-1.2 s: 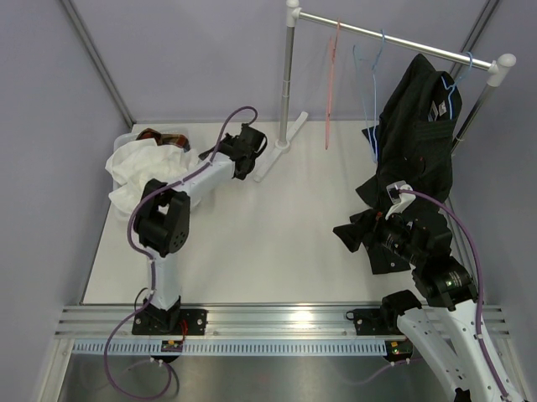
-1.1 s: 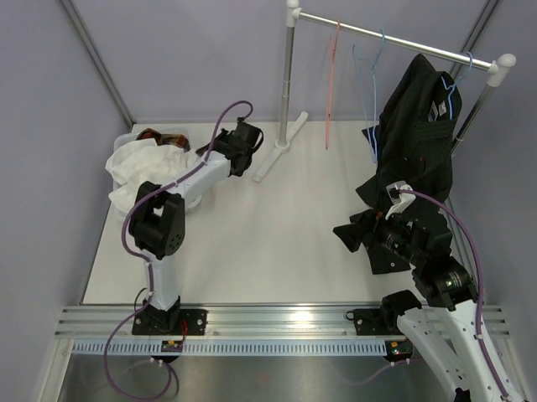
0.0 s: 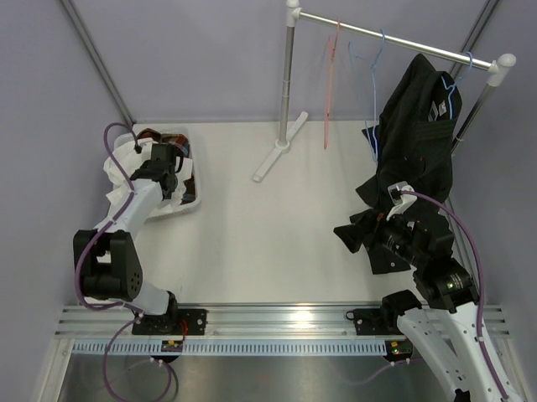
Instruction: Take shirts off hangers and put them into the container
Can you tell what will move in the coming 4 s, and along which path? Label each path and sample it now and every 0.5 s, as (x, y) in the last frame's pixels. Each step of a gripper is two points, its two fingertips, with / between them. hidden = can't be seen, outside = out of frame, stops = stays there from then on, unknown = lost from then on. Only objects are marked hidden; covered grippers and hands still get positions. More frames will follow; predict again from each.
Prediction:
robot's left gripper: (152, 194)/(152, 194) (155, 202)/(155, 201) (150, 204)/(163, 198) (153, 191)/(169, 183) (189, 154)/(205, 148) (179, 187)/(191, 181) (168, 174)/(189, 164) (137, 157)/(169, 149) (98, 221)/(136, 210)
robot's right gripper: (335, 228)/(357, 220) (335, 229)/(356, 221) (335, 229)/(356, 221) (335, 229)/(356, 221) (335, 230)/(356, 221) (335, 230)/(356, 221) (336, 228)/(358, 221) (358, 216)/(385, 208) (404, 219)/(440, 216)

